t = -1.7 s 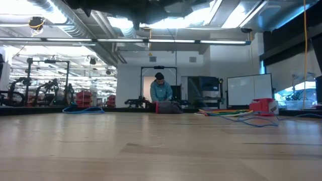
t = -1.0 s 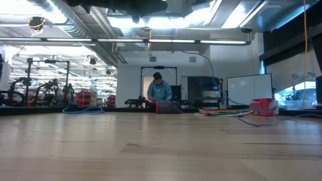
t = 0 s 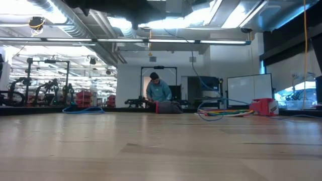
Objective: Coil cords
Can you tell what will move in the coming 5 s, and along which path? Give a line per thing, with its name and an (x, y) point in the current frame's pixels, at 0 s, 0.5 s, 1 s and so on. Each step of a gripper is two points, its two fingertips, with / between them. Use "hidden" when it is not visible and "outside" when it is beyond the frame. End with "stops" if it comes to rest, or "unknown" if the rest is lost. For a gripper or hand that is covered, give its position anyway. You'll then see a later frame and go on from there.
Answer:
black cable spool: hidden hidden (190, 36) (167, 46) hidden hidden hidden hidden hidden (187, 54) (163, 51)
blue ethernet cable: (215, 102) (213, 104) (210, 107) (213, 109) (214, 101) (214, 93) (208, 101) (202, 109) (202, 109) (203, 109) (207, 108)
robot's left gripper: (168, 25)/(168, 25) (151, 43)/(152, 43) (151, 43)/(151, 43) (163, 24)/(163, 24) (167, 23)/(167, 23) (167, 22)/(167, 22) (167, 24)/(167, 23) (158, 42)/(158, 42) (144, 51)/(144, 51) (151, 40)/(151, 40) (169, 28)/(169, 28)
robot's right gripper: outside outside (190, 29)/(190, 29) (170, 40)/(171, 40) (152, 5)/(152, 5) outside outside outside (192, 10)/(192, 10) (191, 54)/(191, 54) (165, 43)/(165, 43)

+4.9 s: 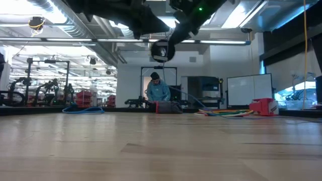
black cable spool: (163, 51) hidden hidden hidden hidden hidden (180, 48) (162, 33) (147, 14) hidden hidden
blue ethernet cable: (206, 108) (210, 106) (214, 103) (217, 101) (219, 105) (220, 110) (220, 112) (216, 110) (212, 108) (222, 98) (222, 103)
robot's left gripper: (168, 29)/(168, 29) (170, 25)/(170, 25) (170, 26)/(170, 26) (170, 27)/(170, 27) (153, 49)/(153, 49) (141, 52)/(141, 52) (153, 33)/(153, 33) (165, 29)/(165, 29) (164, 29)/(164, 29) (164, 30)/(164, 30) (163, 33)/(163, 33)
robot's right gripper: (168, 46)/(168, 46) (156, 14)/(156, 14) outside outside outside (188, 15)/(188, 15) (179, 56)/(179, 56) (158, 35)/(158, 35) (153, 7)/(153, 7) outside outside

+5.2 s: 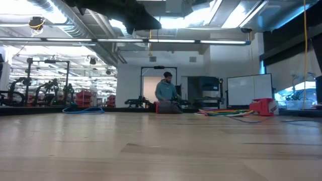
black cable spool: hidden hidden (193, 40) (182, 45) (164, 54) (146, 63) (142, 58) (143, 50) (148, 40) (162, 25) (175, 10)
blue ethernet cable: (218, 111) (211, 114) (204, 117) (205, 118) (211, 119) (217, 120) (218, 120) (218, 120) (217, 120) (215, 119) (214, 119)
robot's left gripper: (162, 35)/(163, 35) (154, 50)/(154, 50) (134, 70)/(134, 70) (136, 65)/(137, 65) (146, 43)/(146, 43) (151, 34)/(151, 34) (148, 35)/(148, 35) (150, 32)/(150, 32) (154, 34)/(154, 34) (155, 37)/(155, 37) (151, 45)/(151, 45)
robot's right gripper: outside outside (189, 18)/(189, 18) (185, 57)/(185, 57) (165, 74)/(165, 74) (145, 60)/(145, 60) (147, 37)/(147, 37) (147, 34)/(147, 34) (143, 32)/(143, 32) outside outside

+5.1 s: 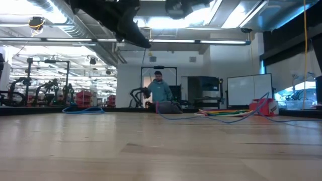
black cable spool: (178, 7) (167, 16) (156, 26) (147, 33) hidden hidden (162, 16) (163, 23) stops
blue ethernet cable: (213, 119) (214, 119) (215, 119) (213, 119) (200, 114) (196, 117) (198, 115) stops
robot's left gripper: (149, 48)/(149, 48) (152, 43)/(152, 43) (161, 32)/(161, 32) (162, 30)/(162, 30) (161, 36)/(161, 36) (143, 52)/(143, 52) (151, 31)/(151, 31) (160, 43)/(160, 43) (165, 46)/(166, 43) (174, 58)/(176, 57) (173, 61)/(174, 61)
robot's right gripper: (181, 1)/(181, 1) (186, 46)/(186, 46) (160, 51)/(160, 51) (151, 20)/(151, 20) outside outside (166, 21)/(166, 21) (170, 19)/(170, 19) stops

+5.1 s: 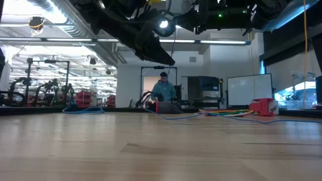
black cable spool: (164, 24) (163, 25) (163, 26) (159, 43) (158, 55) (158, 58) (158, 58) (158, 58) (158, 57) (157, 56) (158, 54)
blue ethernet cable: (198, 115) (192, 117) (185, 118) (187, 118) (189, 118) (187, 118) (184, 118) (179, 120) stops
robot's left gripper: (173, 62)/(173, 62) (157, 78)/(157, 78) (136, 52)/(136, 52) (142, 35)/(142, 35) (165, 38)/(165, 38) (169, 39)/(170, 39) (168, 34)/(171, 31) (149, 45)/(150, 42) (156, 83)/(158, 83) (157, 80)/(159, 80) (156, 83)/(156, 83)
robot's right gripper: (170, 20)/(170, 20) (169, 20)/(170, 20) (169, 21)/(169, 21) (168, 42)/(168, 42) (163, 51)/(163, 51) (164, 52)/(164, 52) (164, 53)/(164, 52) (164, 53)/(164, 53) (164, 52)/(164, 52) (164, 53)/(164, 53) (161, 47)/(161, 47)

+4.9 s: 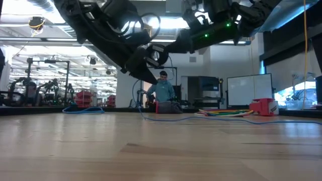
black cable spool: (157, 55) (164, 43) (167, 52) (164, 61) (160, 60) (159, 47) (168, 26) (175, 11) (174, 16) (174, 18) (172, 20)
blue ethernet cable: (179, 120) (177, 118) (172, 119) (165, 118) (166, 118) (176, 116) (175, 117) stops
robot's left gripper: (156, 82)/(157, 82) (132, 99)/(132, 99) (125, 72)/(125, 72) (135, 41)/(136, 41) (163, 36)/(163, 36) (173, 62)/(173, 62) (165, 82)/(165, 82) (163, 83)/(164, 83) (161, 53)/(162, 51) (168, 67)/(170, 67) (171, 74)/(173, 75)
robot's right gripper: (162, 50)/(162, 50) (168, 35)/(168, 36) (173, 45)/(173, 45) (167, 57)/(167, 57) (165, 55)/(166, 55) (164, 39)/(164, 39) (174, 16)/(174, 16) (180, 11)/(181, 11) (181, 13)/(181, 13) (180, 16)/(180, 16) (178, 18)/(178, 18)

